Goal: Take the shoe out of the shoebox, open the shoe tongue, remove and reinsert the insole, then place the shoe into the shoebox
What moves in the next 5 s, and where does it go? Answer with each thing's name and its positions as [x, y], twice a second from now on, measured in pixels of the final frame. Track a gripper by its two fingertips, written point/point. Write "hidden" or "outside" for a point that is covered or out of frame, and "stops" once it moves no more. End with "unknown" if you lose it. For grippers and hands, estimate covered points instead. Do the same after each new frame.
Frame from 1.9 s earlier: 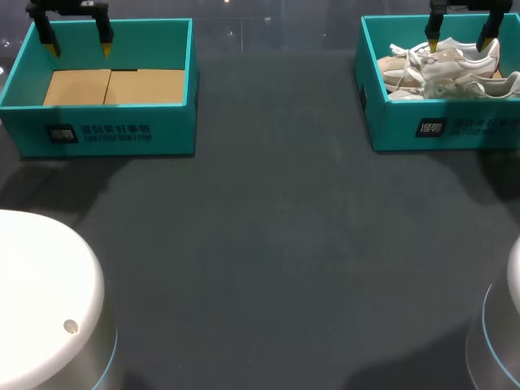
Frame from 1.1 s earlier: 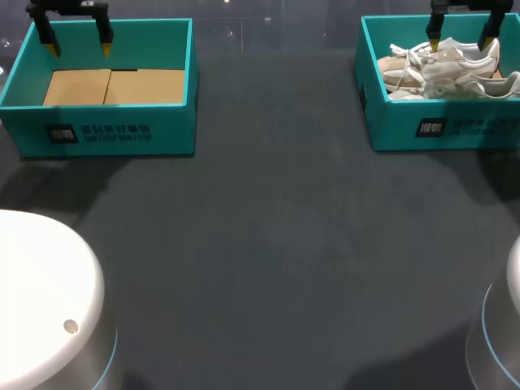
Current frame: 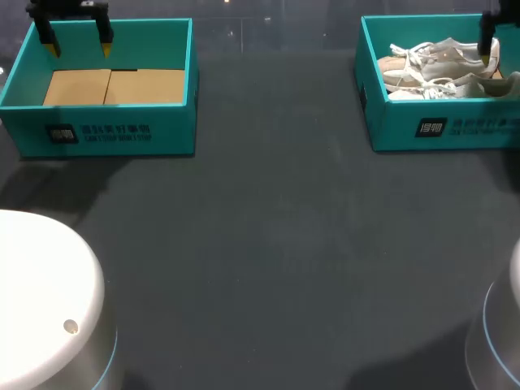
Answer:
white sneaker: [456, 96] [456, 96] [456, 96] [456, 96] [456, 95] [456, 91] [460, 79] [464, 61] [461, 40] [451, 32] [417, 49]
robot's right gripper: [486, 67]/outside [492, 75]/outside [499, 88]/outside [497, 99]/outside [505, 104]/outside [511, 100]/[517, 100] outside outside outside outside [496, 40]/[503, 39]

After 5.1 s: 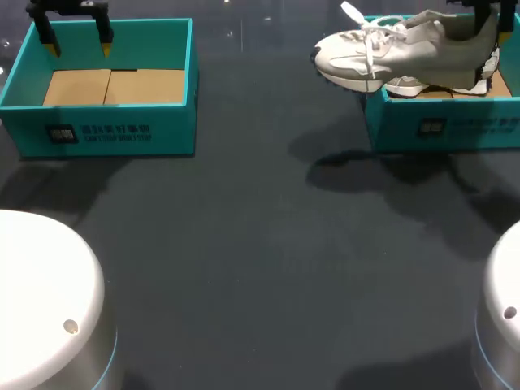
white sneaker: [409, 54] [357, 109] [323, 160] [302, 188] [297, 206] [283, 226] [271, 243] [270, 249] stops
robot's right gripper: [486, 48]/[494, 47] [443, 103]/[450, 103] [413, 151]/[421, 150] [389, 177]/[396, 177] [379, 201]/[386, 201] [364, 223]/[371, 223] [351, 237]/[357, 236] [348, 244]/[354, 244] [341, 244]/[358, 243] [323, 227]/[369, 224] [330, 201]/[376, 186]

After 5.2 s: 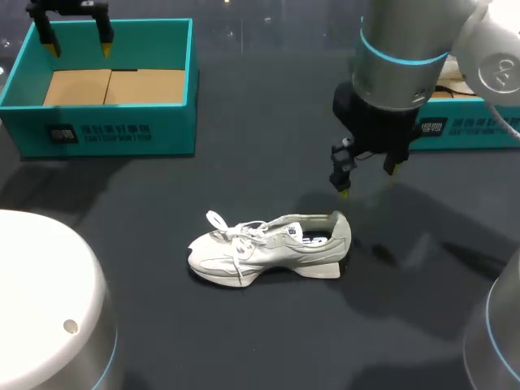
robot's right gripper: [342, 196]/[383, 176] [382, 194]/[407, 166] [400, 199]/[419, 170] [422, 221]/[422, 181] [423, 228]/[421, 187] [414, 253]/[409, 210] [404, 263]/[399, 221] [398, 266]/[394, 226] [394, 266]/[392, 228] [380, 267]/[379, 230] [367, 265]/[366, 229]

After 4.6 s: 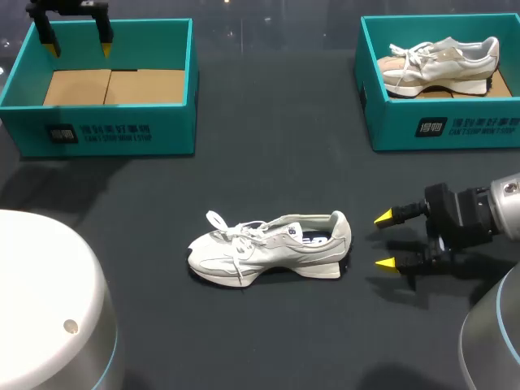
robot's right gripper: [377, 267]/[376, 230] [364, 264]/[364, 228] [352, 267]/[352, 232] [338, 269]/[338, 234] [329, 270]/[329, 236] [324, 270]/[323, 237] [323, 271]/[319, 237] [319, 269]/[315, 236] stops

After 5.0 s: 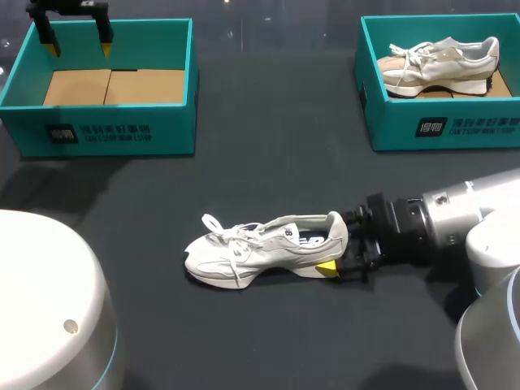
robot's left gripper: [62, 55]/[105, 55] [87, 79]/[133, 76] [118, 116]/[166, 110] [120, 122]/[168, 116] [138, 142]/[187, 134] [156, 172]/[206, 164] [185, 191]/[236, 187] [218, 212]/[269, 212] [233, 209]/[284, 210] [259, 216]/[306, 219] [265, 229]/[309, 235]

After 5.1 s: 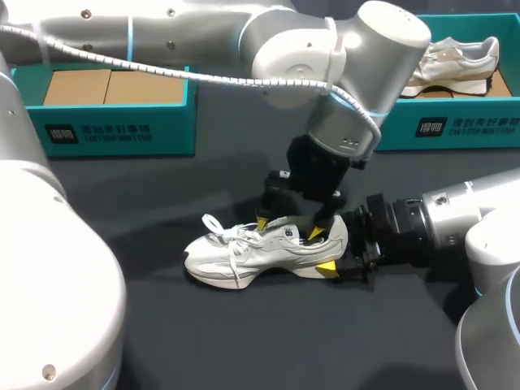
robot's left gripper: [263, 229]/[306, 235] [251, 231]/[291, 241] [245, 234]/[284, 247] [248, 234]/[276, 243] [254, 230]/[271, 236] [252, 228]/[264, 232] [256, 225]/[257, 225] [231, 222]/[233, 222] [208, 234]/[209, 234] [181, 237]/[199, 237] [172, 237]/[194, 239]

